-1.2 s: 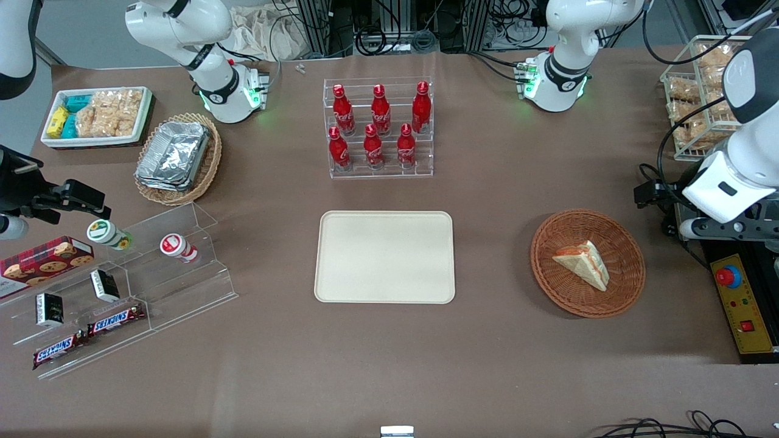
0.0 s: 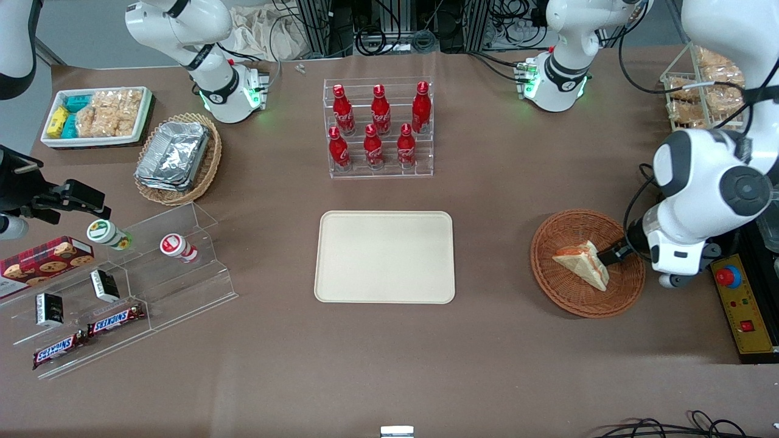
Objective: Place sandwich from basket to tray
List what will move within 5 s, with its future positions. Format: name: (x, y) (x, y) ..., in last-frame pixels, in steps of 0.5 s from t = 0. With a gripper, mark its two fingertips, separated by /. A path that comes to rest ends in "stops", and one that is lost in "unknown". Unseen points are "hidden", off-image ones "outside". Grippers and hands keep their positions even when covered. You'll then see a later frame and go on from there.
triangular sandwich: (584, 263) (584, 263) (584, 263) (584, 263) (584, 263) (596, 261) (600, 248) (527, 246) (439, 254) (437, 262) (437, 263)
gripper: (605, 262)/(633, 240) (594, 268)/(616, 243) (588, 266)/(609, 241) (581, 265)/(601, 241) (580, 265)/(591, 249) (587, 265)/(592, 256) (611, 245)/(616, 238) (493, 225)/(501, 221) (430, 240)/(437, 240) (434, 252)/(441, 252) (426, 259)/(446, 257)

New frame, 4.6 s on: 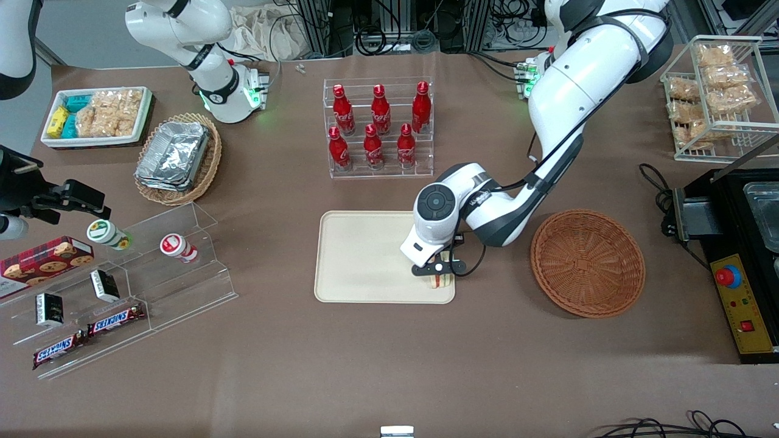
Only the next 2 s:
gripper: (432, 253)/(440, 252) (424, 264)/(450, 259) (459, 275)/(495, 261) (537, 265)/(579, 253) (610, 230)/(655, 227)

